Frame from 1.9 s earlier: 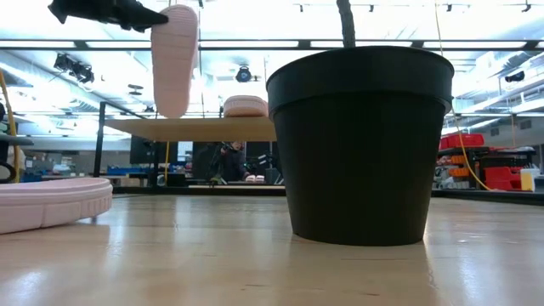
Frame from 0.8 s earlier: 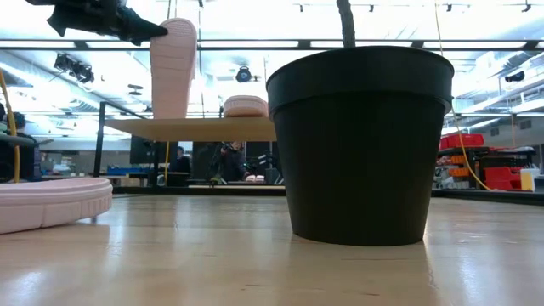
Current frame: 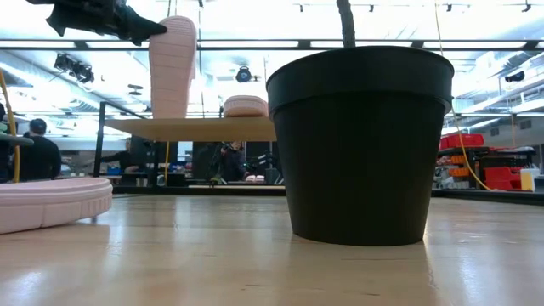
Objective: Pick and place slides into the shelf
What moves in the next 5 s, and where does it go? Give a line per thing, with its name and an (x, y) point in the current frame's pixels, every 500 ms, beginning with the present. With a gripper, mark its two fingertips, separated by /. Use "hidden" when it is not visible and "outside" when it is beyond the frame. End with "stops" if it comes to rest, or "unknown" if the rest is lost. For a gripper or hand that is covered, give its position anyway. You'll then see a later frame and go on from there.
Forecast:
pink slide sandal: (172, 70) (172, 68) (177, 63) (179, 60) (180, 59) (180, 59) (181, 59) (184, 57) (178, 61) (170, 65) (166, 72)
robot's left gripper: (167, 30)/(166, 29) (166, 28)/(165, 27) (170, 22)/(168, 21) (172, 20)/(171, 18) (173, 19)/(171, 17) (173, 18)/(171, 16) (174, 17)/(171, 15) (177, 14)/(169, 3) outside outside outside
robot's right gripper: outside outside outside outside outside outside/(202, 8) (186, 2)/(190, 8) (189, 5)/(191, 8) (190, 2)/(192, 3) (174, 16)/(176, 17) (166, 31)/(168, 31)

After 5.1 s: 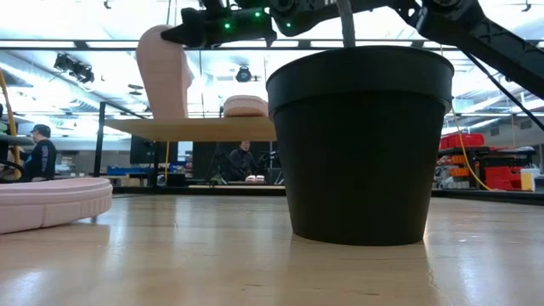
pink slide sandal: (165, 74) (161, 76) (156, 82) (152, 88) (150, 98) (148, 103) (148, 104) (145, 104) (140, 104) (137, 104) (136, 104)
robot's right gripper: (165, 33)/(167, 33) (161, 37)/(163, 37) (156, 45)/(157, 46) (146, 64)/(148, 65) (141, 57)/(145, 61) (153, 61)/(160, 62) (179, 86)/(180, 86) (182, 102)/(182, 102) (171, 95)/(171, 95) (169, 90)/(169, 90) (168, 92)/(168, 92)

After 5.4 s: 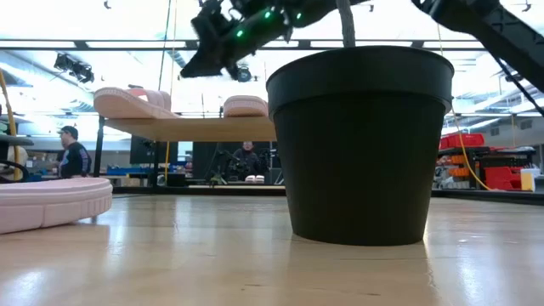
pink slide sandal: (46, 204) (46, 204) (46, 204) (46, 204) (46, 204) (46, 204) (46, 204) (46, 204) (46, 203) (36, 198) (35, 121)
robot's right gripper: (181, 73)/(182, 74) (243, 41)/(244, 42) (312, 13)/(312, 14) (346, 3)/(347, 4) outside outside outside outside stops

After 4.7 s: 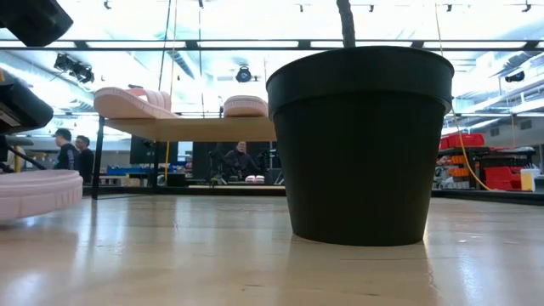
pink slide sandal: (29, 195) (38, 71) (88, 11) (146, 48) (177, 57) (190, 62) (188, 75) (190, 79) (192, 84) (190, 90) (191, 94)
robot's left gripper: outside outside outside (137, 23)/(135, 22) (164, 61)/(163, 60) (182, 29)/(181, 29) (180, 62)/(179, 62) (183, 62)/(182, 61) (186, 69)/(186, 69) (184, 73)/(184, 73) (187, 78)/(186, 78)

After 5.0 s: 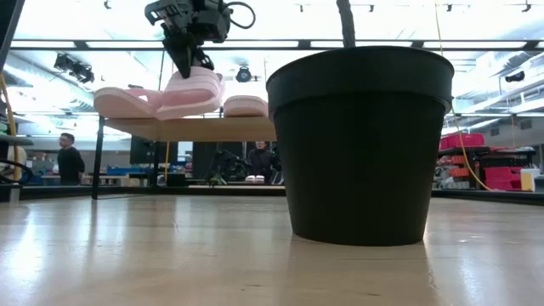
pink slide sandal: (191, 94) (191, 94) (185, 102) stops
robot's left gripper: (187, 78)/(186, 78) (186, 78)/(186, 77) (181, 91)/(181, 91) (192, 100)/(189, 98) (191, 103)/(188, 99) (195, 105)/(189, 99) (195, 108)/(188, 101) (199, 103)/(192, 96) (218, 75)/(213, 66) outside outside

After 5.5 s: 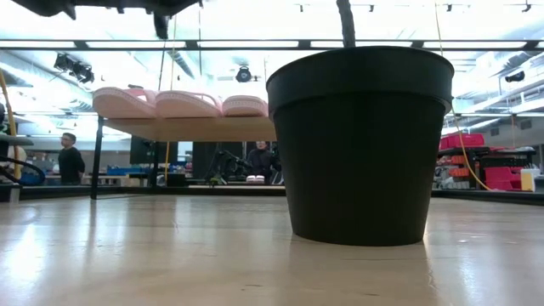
robot's left gripper: outside outside outside outside outside outside outside outside (130, 31)/(130, 30) (130, 68)/(130, 67) (131, 45)/(131, 45)

